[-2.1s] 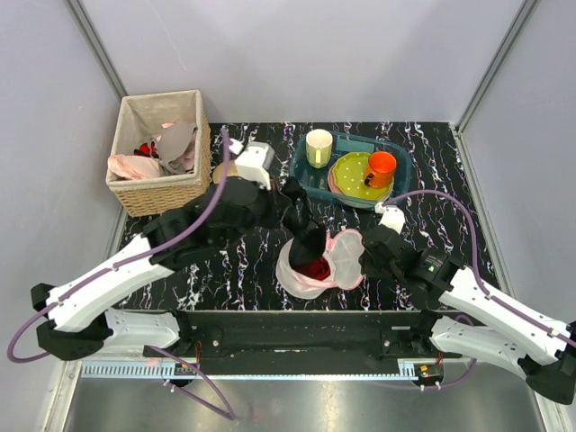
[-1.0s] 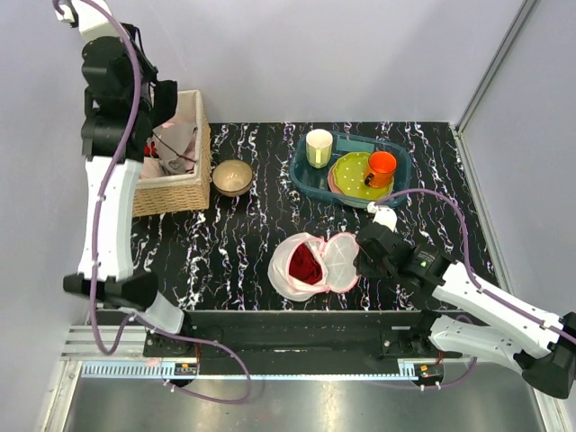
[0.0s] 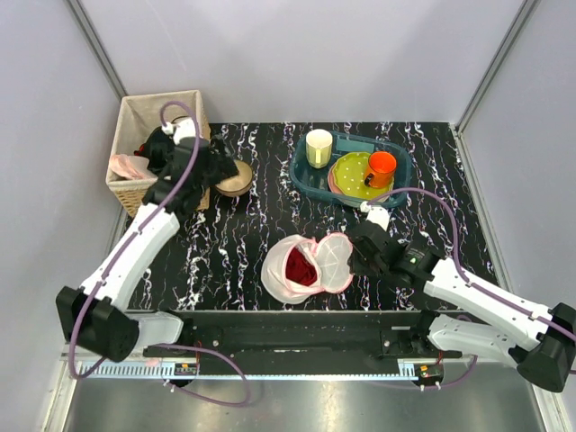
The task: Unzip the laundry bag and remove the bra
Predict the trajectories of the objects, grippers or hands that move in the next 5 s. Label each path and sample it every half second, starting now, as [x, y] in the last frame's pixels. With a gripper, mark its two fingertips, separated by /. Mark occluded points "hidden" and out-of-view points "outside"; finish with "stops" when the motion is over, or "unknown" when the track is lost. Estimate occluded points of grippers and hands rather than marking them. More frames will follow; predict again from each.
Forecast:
red bra: [300, 267] [298, 268] [298, 270] [296, 271] [288, 270] [306, 268] [307, 270] hidden [308, 272] [305, 264] [308, 257]
robot's left gripper: [202, 174]/[232, 163] [294, 239]/[318, 244] [299, 262]/[322, 266] [301, 269]/[314, 273] [303, 262]/[303, 262] [288, 266]/[300, 269] [300, 272]/[315, 279] [304, 276]/[320, 284] [310, 274]/[310, 274] [302, 252]/[302, 252] [302, 240]/[302, 240]
robot's right gripper: [350, 262]/[350, 262] [351, 261]/[351, 261] [355, 262]/[355, 262] [356, 263]/[356, 263] [360, 264]/[360, 264] [360, 265]/[360, 265] [360, 265]/[360, 265] [361, 266]/[361, 266] stops

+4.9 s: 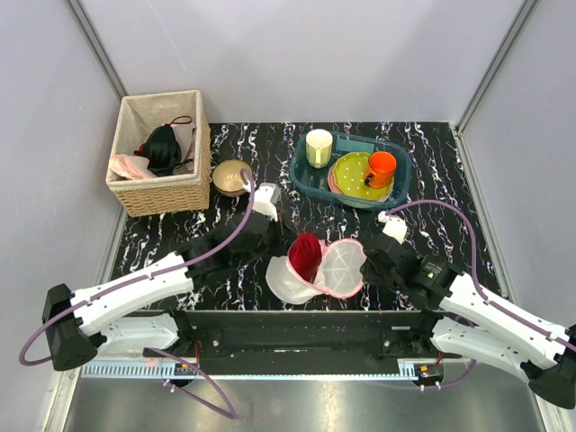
white mesh laundry bag with pink trim: [314, 272] [315, 273] [315, 273] [315, 272] [314, 267] [306, 267] [297, 267] [294, 267] [294, 267] [301, 267] [305, 267]
red bra: [305, 256] [318, 262] [316, 271] [309, 258] [258, 155] [190, 125] [138, 130] [137, 143] [166, 119] [141, 82] [119, 72]
robot's left gripper: [297, 235]/[297, 235] [316, 247]/[316, 247] [316, 255]/[335, 264] [324, 265]/[324, 265] [279, 150]/[279, 150] [154, 48]/[154, 48] [113, 61]/[113, 61] [157, 113]/[157, 113] [184, 58]/[184, 58] [137, 32]/[137, 32] [143, 32]/[143, 32]
robot's right gripper: [363, 269]/[363, 269] [363, 269]/[363, 269] [363, 269]/[363, 269] [363, 269]/[363, 269] [361, 269]/[361, 269] [354, 267]/[354, 267] [344, 264]/[344, 264] [340, 264]/[340, 264] [339, 264]/[339, 264] [347, 263]/[347, 263] [352, 263]/[352, 263]

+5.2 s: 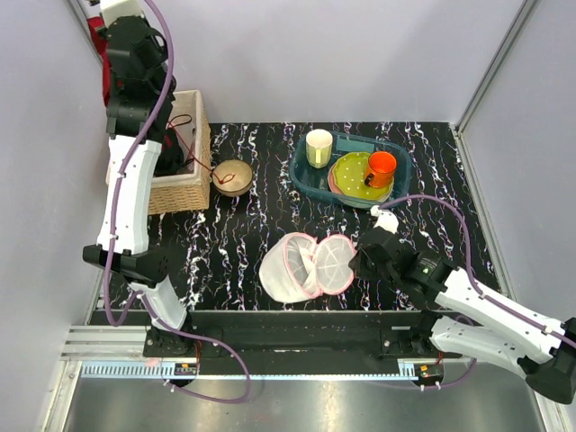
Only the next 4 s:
white mesh laundry bag with pink trim: [306, 267] [302, 269] [295, 270] [293, 271] [295, 270] [296, 270] [313, 262] [365, 244] [371, 247]
red bra: [115, 72] [113, 81] [132, 111] [144, 155] [144, 152] [147, 148] stops
robot's left gripper: [125, 27]/[125, 27] [105, 18]/[105, 18] [110, 42]/[110, 42] [165, 131]/[165, 131] [175, 145]/[176, 145] [164, 135]/[186, 121] [181, 141]/[209, 125] [210, 190]/[241, 181] [210, 242]/[238, 236]
robot's right gripper: [352, 264]/[352, 264] [349, 266]/[349, 266] [340, 265]/[340, 265] [339, 262]/[339, 262] [341, 262]/[341, 262] [342, 262]/[342, 262] [356, 251]/[356, 251] [387, 236]/[421, 248] [368, 231]/[402, 240]

